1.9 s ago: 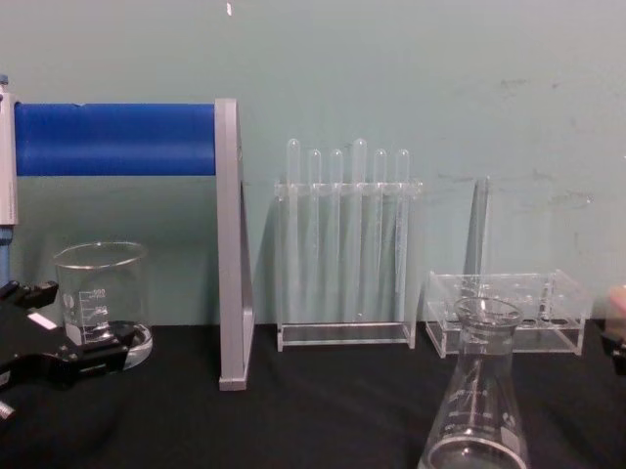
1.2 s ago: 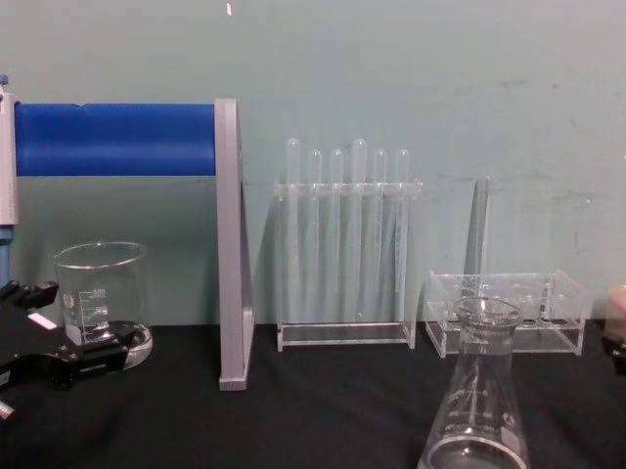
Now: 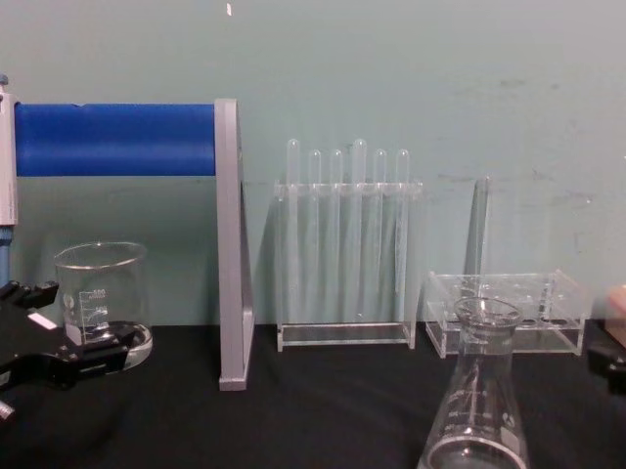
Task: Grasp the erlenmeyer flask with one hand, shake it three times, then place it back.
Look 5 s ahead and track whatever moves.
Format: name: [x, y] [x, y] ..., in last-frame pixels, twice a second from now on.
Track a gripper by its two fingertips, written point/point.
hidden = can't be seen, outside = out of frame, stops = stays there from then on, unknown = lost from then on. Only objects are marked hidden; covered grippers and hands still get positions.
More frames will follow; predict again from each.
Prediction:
glass erlenmeyer flask: [478, 420] [478, 420] [478, 420] [478, 420] [478, 420] [478, 420] [480, 419] [481, 418] [484, 408] [491, 372] [497, 347]
robot's right gripper: [593, 350]/outside [556, 371]/[614, 331] [504, 365]/[559, 325] [464, 367]/[520, 330] [441, 356]/[498, 323] [436, 347]/[494, 315] [436, 348]/[494, 316] [444, 341]/[484, 319] [453, 337]/[479, 322] [460, 288]/[488, 274] [468, 263]/[497, 250]

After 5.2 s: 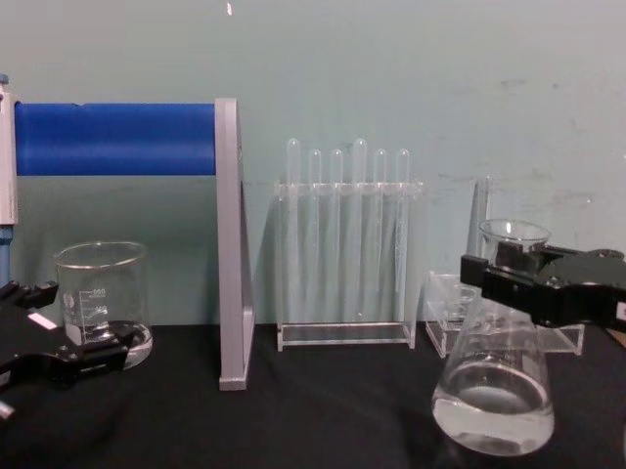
glass erlenmeyer flask: [498, 344] [449, 361] [400, 378] [349, 406] [376, 386] [463, 332] [516, 308] [487, 322] [458, 336] [424, 355] [376, 392]
robot's right gripper: [469, 262]/[498, 250] [446, 263]/[476, 250] [364, 283]/[396, 266] [303, 314]/[336, 291] [328, 296]/[360, 277] [431, 249]/[461, 236] [506, 226]/[537, 216] [530, 223]/[560, 215] [468, 240]/[499, 229] [386, 267]/[418, 252] [332, 301]/[364, 281]

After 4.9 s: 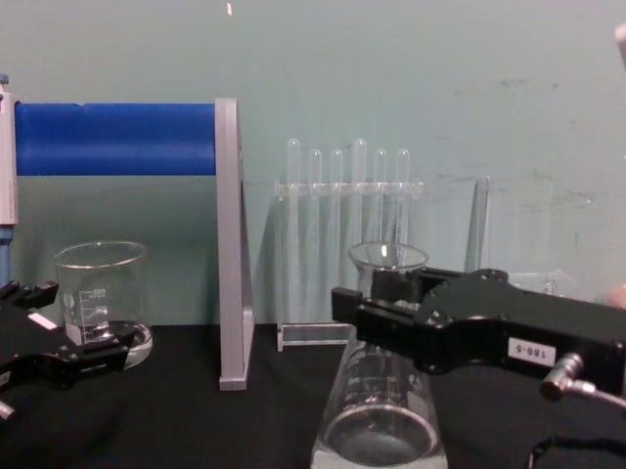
glass erlenmeyer flask: [381, 387] [355, 412] [402, 375] [456, 350] [510, 325] [563, 300] [492, 316] [417, 349] [380, 379] [419, 354] [457, 329]
robot's right gripper: [339, 295]/[371, 277] [307, 320]/[340, 296] [359, 286]/[391, 268] [464, 239]/[495, 228] [530, 223]/[561, 215] [540, 224]/[571, 217] [465, 234]/[496, 224] [385, 259]/[417, 245] [339, 287]/[372, 268] [347, 283]/[379, 265] [423, 246]/[454, 234]

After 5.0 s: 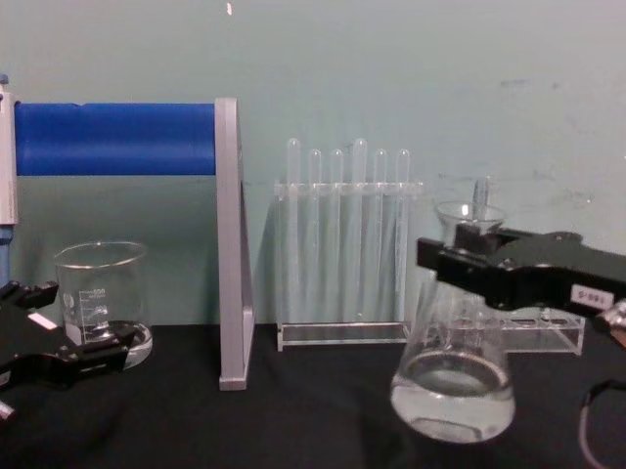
glass erlenmeyer flask: [457, 329] [487, 318] [517, 306] [547, 295] [495, 313] [467, 329] [461, 344] [453, 385] [449, 408] [447, 420] [446, 422]
robot's right gripper: [423, 246]/[454, 234] [499, 221]/[530, 213] [546, 217]/[578, 210] [525, 217]/[556, 210] [469, 231]/[501, 222] [436, 245]/[467, 234] [430, 259]/[461, 248] [419, 300]/[450, 286] [415, 328]/[446, 313] [411, 343]/[441, 328] [411, 345]/[442, 329]

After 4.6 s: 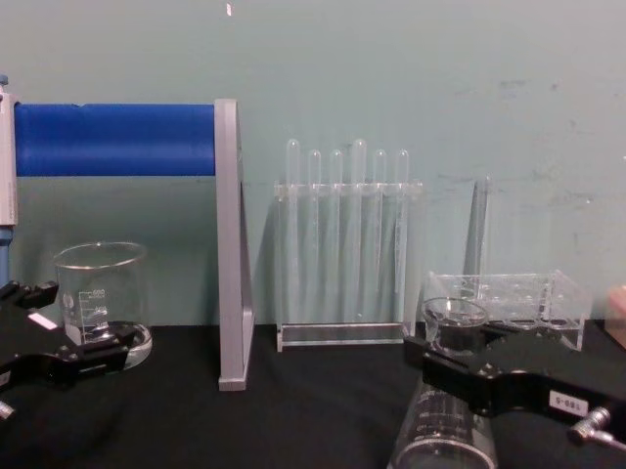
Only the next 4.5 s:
robot's right gripper: [411, 344]/[441, 329] [410, 347]/[443, 330] [396, 355]/[458, 323] [403, 359]/[467, 323] [472, 393]/[527, 348] [554, 378]/[608, 334] [589, 311]/outside [571, 306]/outside stops

